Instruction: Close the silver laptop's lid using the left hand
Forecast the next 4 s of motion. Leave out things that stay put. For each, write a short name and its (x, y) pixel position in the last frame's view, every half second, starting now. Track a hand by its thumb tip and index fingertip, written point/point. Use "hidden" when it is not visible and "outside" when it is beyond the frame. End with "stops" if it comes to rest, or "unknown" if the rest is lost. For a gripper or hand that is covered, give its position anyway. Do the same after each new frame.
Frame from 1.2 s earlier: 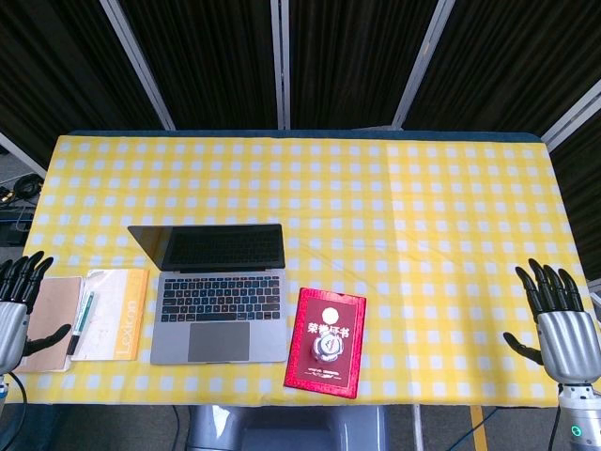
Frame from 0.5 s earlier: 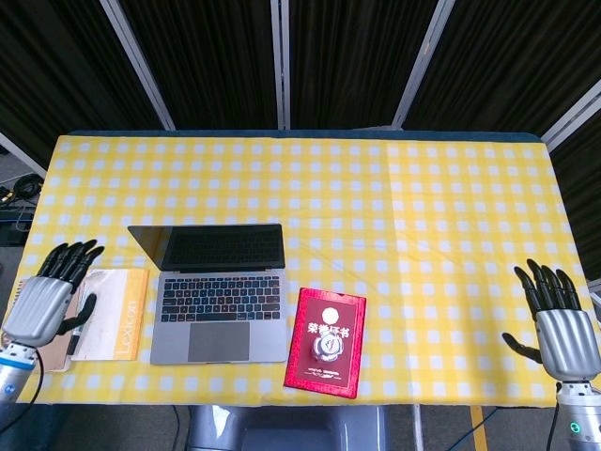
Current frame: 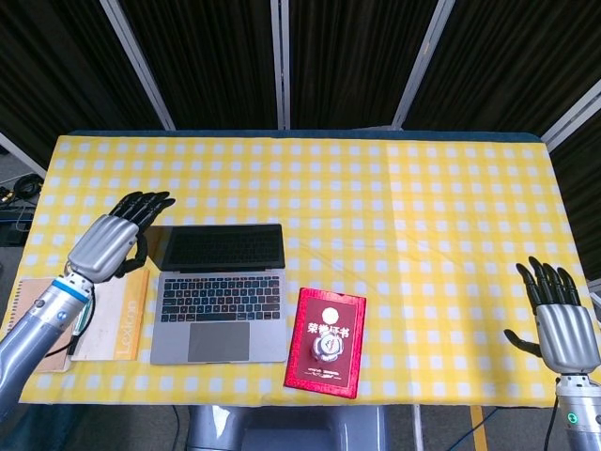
silver laptop: (217, 294) (217, 294) (217, 298) (217, 310) (217, 316) stops
left robot hand: (142, 235)/(175, 200) (161, 228)/(190, 222) (163, 238)/(191, 235) (165, 261)/(195, 263) (167, 294)/(197, 301) (174, 320)/(200, 328) (183, 339)/(206, 346) (177, 332)/(204, 332) (167, 316)/(200, 305)

